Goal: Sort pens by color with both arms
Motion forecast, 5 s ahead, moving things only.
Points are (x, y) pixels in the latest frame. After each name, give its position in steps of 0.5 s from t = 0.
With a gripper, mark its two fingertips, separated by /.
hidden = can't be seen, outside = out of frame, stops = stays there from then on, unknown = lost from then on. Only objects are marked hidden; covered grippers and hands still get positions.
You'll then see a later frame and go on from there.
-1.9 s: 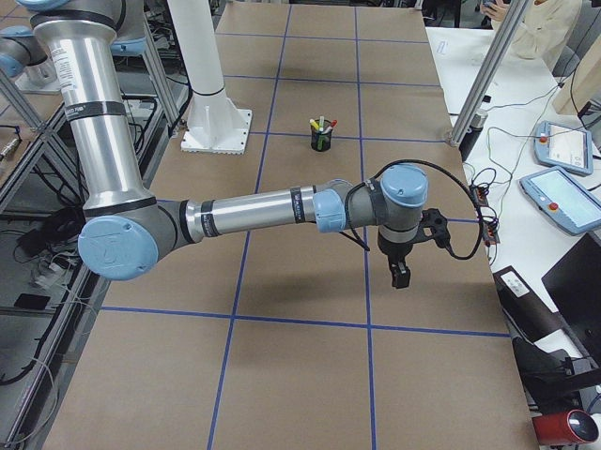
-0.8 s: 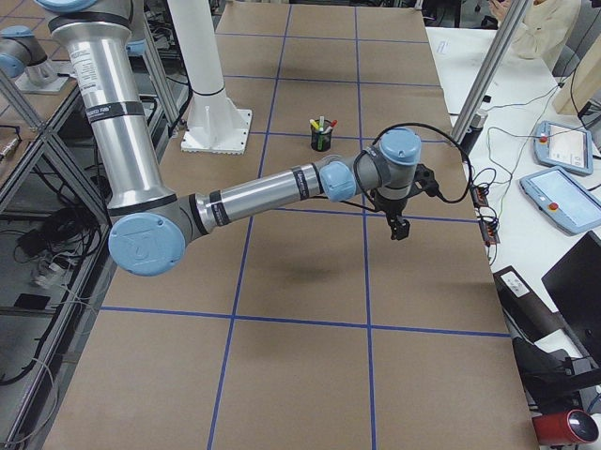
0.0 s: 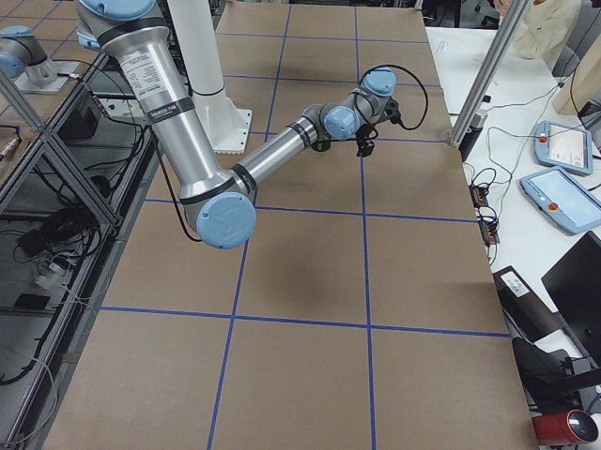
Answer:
robot's right gripper: (348, 134)/(359, 155) (333, 119)/(339, 141) (327, 119)/(329, 140) (325, 117)/(324, 138) (326, 118)/(323, 138) (322, 120)/(318, 137) (323, 120)/(320, 134) (332, 121)/(329, 135) (332, 121)/(329, 136) (326, 119)/(323, 135) (323, 117)/(320, 133)

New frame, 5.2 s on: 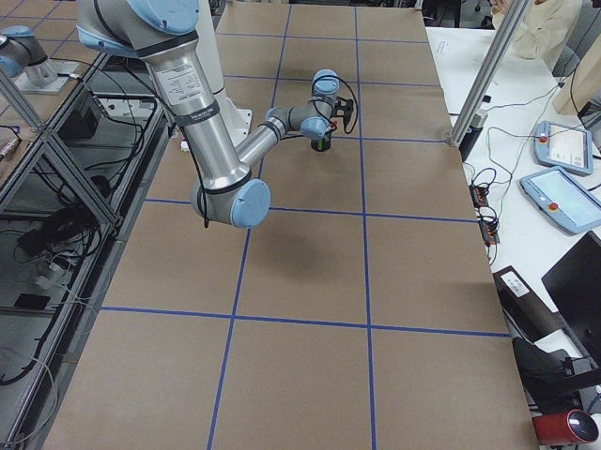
robot's left gripper: outside outside outside outside outside outside outside outside outside outside (377, 6)/(379, 6)
robot's right gripper: (324, 118)/(321, 133) (326, 118)/(323, 133) (323, 122)/(320, 136) (322, 123)/(319, 135) (321, 124)/(320, 133) (322, 125)/(321, 132) (322, 126)/(321, 131) (321, 124)/(320, 128) (327, 117)/(326, 121) (332, 106)/(331, 110) (344, 114)/(343, 118)

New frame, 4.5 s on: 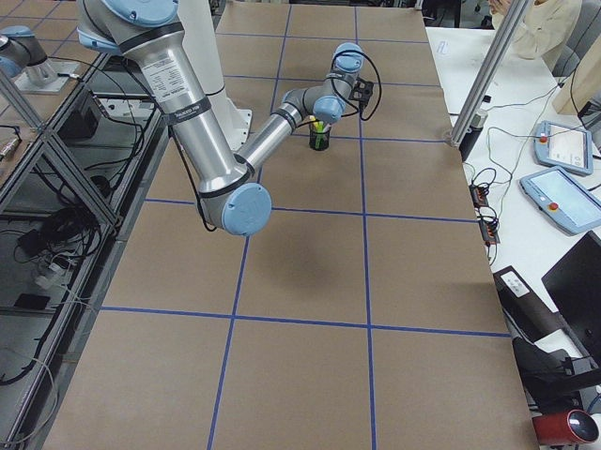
blue pen: (322, 127) (335, 125) (341, 129) (336, 137) (334, 139) (332, 141) (342, 152) (348, 157) stops
robot's left gripper: outside (377, 7)/(379, 7) (378, 20)/(378, 20) (380, 39)/(378, 41) (382, 48)/(379, 50) (382, 51)/(379, 53) (382, 52)/(380, 54) (380, 56)/(377, 59) (371, 69)/(368, 74) (360, 84)/(357, 92) (349, 99)/(344, 108)
robot's right gripper: (333, 106)/(332, 111) (344, 115)/(343, 119) (349, 119)/(349, 123) (343, 127)/(343, 130) (338, 123)/(337, 127) (340, 130)/(339, 133) (343, 129)/(342, 134) (359, 117)/(360, 130) (388, 106)/(392, 125) (396, 105)/(400, 124) (397, 106)/(401, 126)

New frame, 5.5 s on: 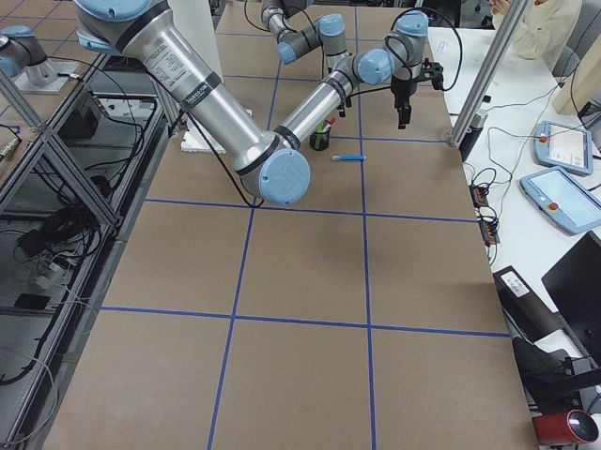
white marker with red cap: (325, 130) (325, 130) (325, 130) (325, 130) (325, 130) (330, 124) (336, 117) (342, 111) (358, 117) (361, 123) (353, 128)
robot's left gripper: (349, 106)/(343, 116) (341, 113)/(335, 122) (338, 116)/(332, 124) (336, 118)/(332, 124) (335, 119)/(332, 124) (334, 120)/(333, 122) (332, 109)/(330, 111) (350, 96)/(349, 97) (376, 103)/(375, 105) (373, 111)/(372, 113) (366, 117)/(365, 119)

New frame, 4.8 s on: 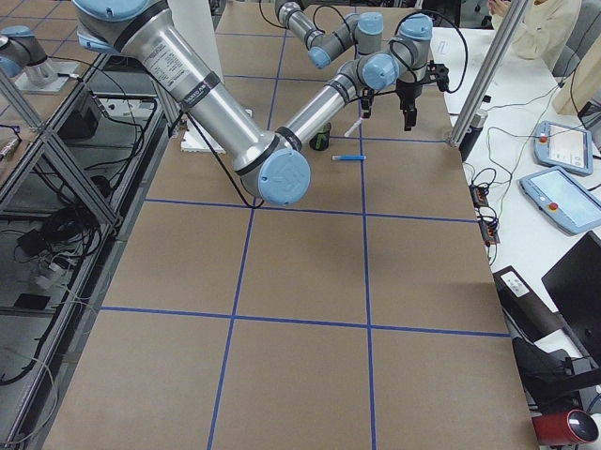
white marker with red cap: (355, 126) (349, 131) (344, 136) (346, 142) (348, 147) stops
robot's left gripper: (367, 115)/(367, 117) (364, 120)/(363, 122) (356, 127)/(355, 129) (361, 120)/(357, 127) (378, 87)/(374, 93) (377, 66)/(371, 70) (375, 56)/(369, 60) (375, 51)/(368, 54) (372, 49)/(365, 52) stops
robot's right gripper: (403, 110)/(407, 130) (403, 109)/(407, 129) (403, 109)/(407, 129) (402, 108)/(406, 128) (396, 101)/(395, 119) (381, 94)/(373, 108) (360, 97)/(350, 106) (343, 106)/(335, 113) (335, 110)/(328, 115) (329, 113)/(324, 117) (324, 117)/(320, 120)

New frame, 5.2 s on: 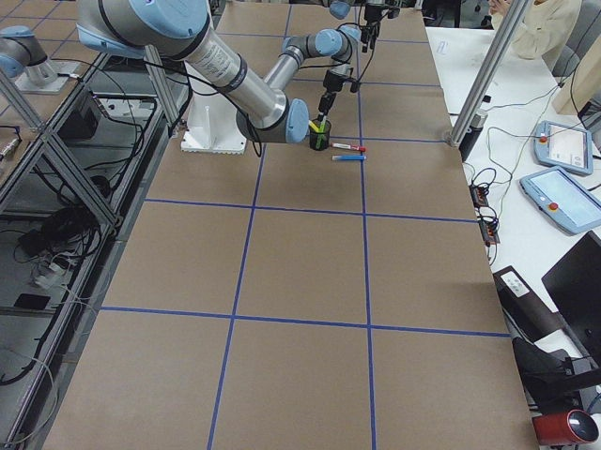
green highlighter: (320, 132) (320, 132) (321, 133) (321, 133) (322, 134) (322, 134) (323, 133) (324, 125) (326, 116) (336, 116) (349, 118)
robot's right gripper: (323, 117)/(319, 120) (322, 119)/(320, 120) (322, 119)/(321, 121) (325, 119)/(323, 121) (327, 120)/(325, 122) (330, 122)/(329, 124) (331, 124)/(330, 125) (330, 123)/(330, 124) (332, 106)/(331, 107) (349, 90)/(348, 91) (365, 102)/(363, 104)

